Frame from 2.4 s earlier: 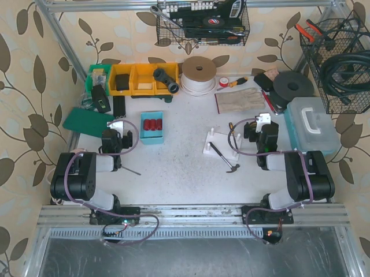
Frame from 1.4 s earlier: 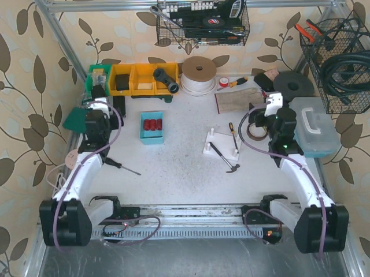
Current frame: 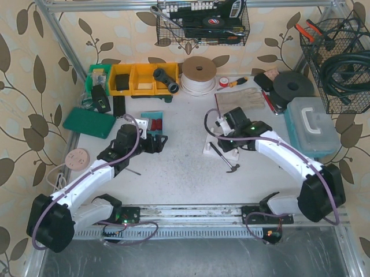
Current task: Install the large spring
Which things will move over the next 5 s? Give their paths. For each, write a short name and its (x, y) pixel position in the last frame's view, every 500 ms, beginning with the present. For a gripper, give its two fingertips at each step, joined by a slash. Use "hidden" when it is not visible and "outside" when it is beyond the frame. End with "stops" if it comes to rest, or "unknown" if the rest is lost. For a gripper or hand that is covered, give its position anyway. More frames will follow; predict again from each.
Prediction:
claw hammer: (224, 158) (224, 158) (224, 158) (223, 158) (225, 156) (233, 149) (252, 128) (262, 128) (258, 129) stops
robot's left gripper: (150, 135)/(166, 137) (141, 132)/(159, 135) (139, 132)/(156, 134) (139, 133)/(156, 134) (138, 132)/(156, 134) (138, 133)/(157, 135) (138, 133)/(157, 134) (138, 133)/(157, 135) (141, 132)/(159, 135) (145, 132)/(162, 135) (144, 131)/(160, 134)
robot's right gripper: (219, 144)/(226, 141) (220, 156)/(225, 153) (218, 155)/(223, 153) (217, 153)/(221, 152) (219, 152)/(221, 151) (225, 144)/(227, 143) (249, 118)/(252, 118) (260, 121)/(262, 121) (256, 124)/(258, 124) (252, 126)/(261, 125) (236, 118)/(245, 117)

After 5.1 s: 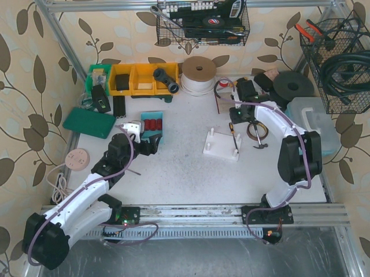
file with black and yellow handle: (234, 137) (234, 137) (234, 137) (236, 135) (237, 126) (237, 117) stops
robot's left gripper: (143, 131)/(160, 135) (144, 131)/(160, 135) (144, 132)/(161, 135) (144, 132)/(160, 136) (144, 132)/(160, 136) (144, 132)/(160, 136) (144, 132)/(160, 136) (144, 132)/(160, 135) (134, 133)/(151, 133) (139, 125)/(151, 125) (145, 124)/(153, 125)
robot's right gripper: (233, 119)/(241, 117) (229, 128)/(235, 127) (229, 128)/(235, 127) (230, 128)/(233, 128) (230, 114)/(233, 114) (231, 102)/(233, 101) (230, 107)/(232, 105) (229, 105)/(237, 102) (221, 113)/(240, 108) (219, 131)/(240, 126) (217, 128)/(238, 123)

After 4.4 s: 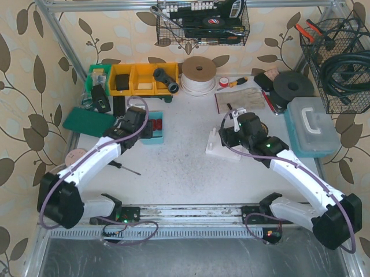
robot's left gripper: (137, 126)/(151, 126) (145, 125)/(153, 125) (145, 122)/(152, 123) (144, 126)/(150, 126) (144, 125)/(150, 125) (147, 123)/(149, 123) (148, 121)/(153, 121) (151, 127)/(156, 127) (151, 125)/(155, 125) (148, 131)/(151, 131) (149, 119)/(155, 120)

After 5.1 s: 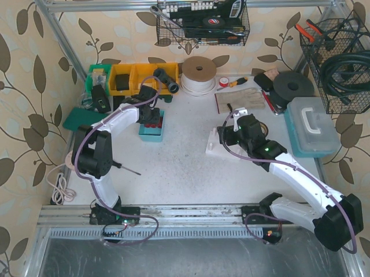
red spring: (160, 122) (160, 122) (160, 122) (160, 122) (159, 124) (158, 130) (158, 130) (158, 130) (159, 128) (160, 127) hidden
robot's left gripper: (148, 119)/(156, 119) (151, 119)/(156, 119) (157, 120)/(159, 120) (161, 120)/(162, 120) (160, 125)/(160, 125) (155, 120)/(160, 119) (155, 128)/(160, 128) (156, 131)/(162, 131) (156, 131)/(162, 131) (156, 130)/(162, 130) (153, 118)/(159, 119)
robot's right gripper: (218, 128)/(239, 124) (230, 119)/(254, 119) (234, 128)/(259, 125) (240, 126)/(265, 122) (242, 125)/(267, 122) (241, 124)/(266, 119) (242, 123)/(267, 119) (242, 124)/(267, 118) (243, 123)/(269, 118) (244, 123)/(270, 118) (235, 122)/(262, 118)

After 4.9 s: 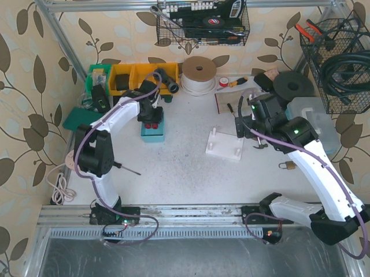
red spring: hidden (163, 108) (182, 116) (200, 124) (201, 126) (207, 122) (227, 127) (240, 130) (240, 133) (239, 136) (239, 137)
robot's left gripper: (154, 121)/(160, 121) (160, 114)/(166, 115) (189, 124)/(193, 128) (197, 125)/(200, 131) (198, 127)/(201, 133) (194, 120)/(202, 133) (160, 115)/(177, 121) (146, 114)/(166, 117) (148, 115)/(169, 120) stops
robot's right gripper: (238, 123)/(265, 119) (231, 112)/(254, 113) (210, 111)/(221, 113) (201, 118)/(210, 121) (196, 122)/(203, 124) (205, 119)/(208, 119) (235, 127)/(241, 127) (239, 126)/(245, 126) (239, 129)/(244, 130) (238, 132)/(243, 133) (236, 132)/(248, 133)

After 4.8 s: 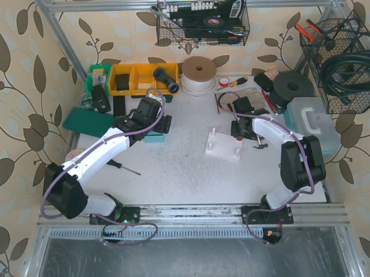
robot's left gripper: (150, 115)/(169, 120) (149, 112)/(166, 115) (149, 117)/(155, 116) (152, 121)/(157, 121) (152, 123)/(159, 123) (151, 124)/(160, 125) (153, 125)/(160, 126) (154, 125)/(160, 126) (153, 125)/(159, 126) (151, 123)/(157, 123) (152, 112)/(159, 112)
robot's right gripper: (237, 133)/(244, 134) (239, 123)/(259, 125) (246, 128)/(271, 129) (245, 130)/(271, 131) (244, 131)/(269, 131) (244, 131)/(269, 131) (245, 132)/(270, 132) (246, 134)/(271, 135) (247, 134)/(272, 135) (247, 133)/(273, 136) (246, 130)/(271, 133)

